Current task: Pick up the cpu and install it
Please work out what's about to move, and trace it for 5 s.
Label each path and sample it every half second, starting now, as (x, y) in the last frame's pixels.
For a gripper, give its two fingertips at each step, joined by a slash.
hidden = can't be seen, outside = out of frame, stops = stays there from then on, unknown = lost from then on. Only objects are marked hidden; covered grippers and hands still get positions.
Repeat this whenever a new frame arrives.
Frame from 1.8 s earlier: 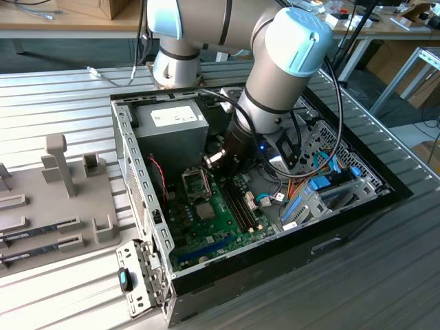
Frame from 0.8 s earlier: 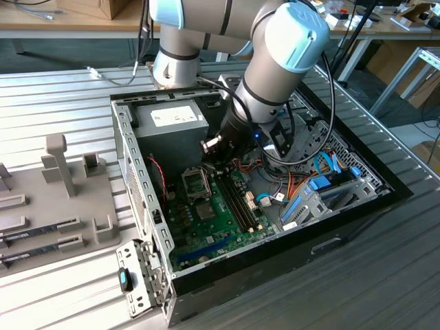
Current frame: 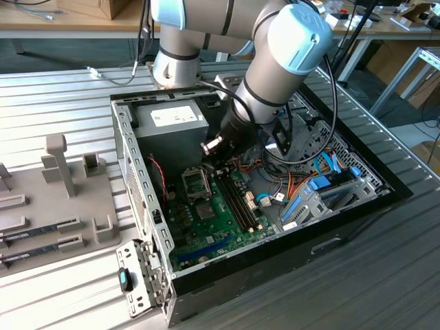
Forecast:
gripper: (217, 166)/(217, 166) (217, 166)/(217, 166) (217, 168)/(216, 168) (215, 168)/(215, 168) (214, 168)/(214, 168) (213, 166)/(213, 166) (212, 167)/(212, 167) (211, 168)/(211, 168) (210, 167)/(210, 167) stops

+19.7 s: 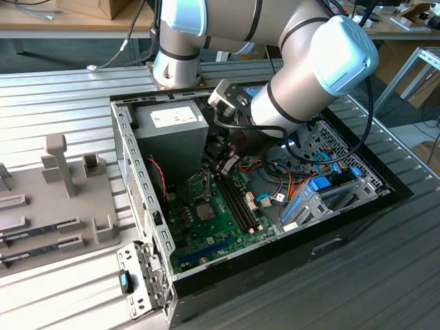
gripper: (212, 169)/(212, 169) (213, 170)/(213, 170) (213, 171)/(213, 171) (213, 172)/(213, 172) (213, 172)/(213, 173) (214, 173)/(214, 173) (215, 173)/(214, 174) (215, 174)/(215, 174) stops

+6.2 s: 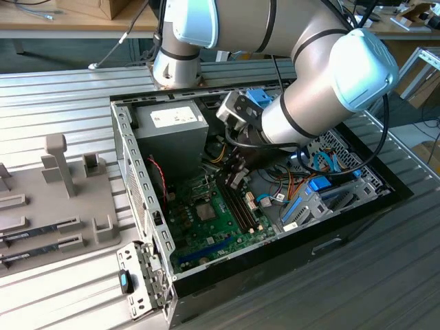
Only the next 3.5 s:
metal CPU socket cover: (200, 192) (202, 199) (204, 211) stops

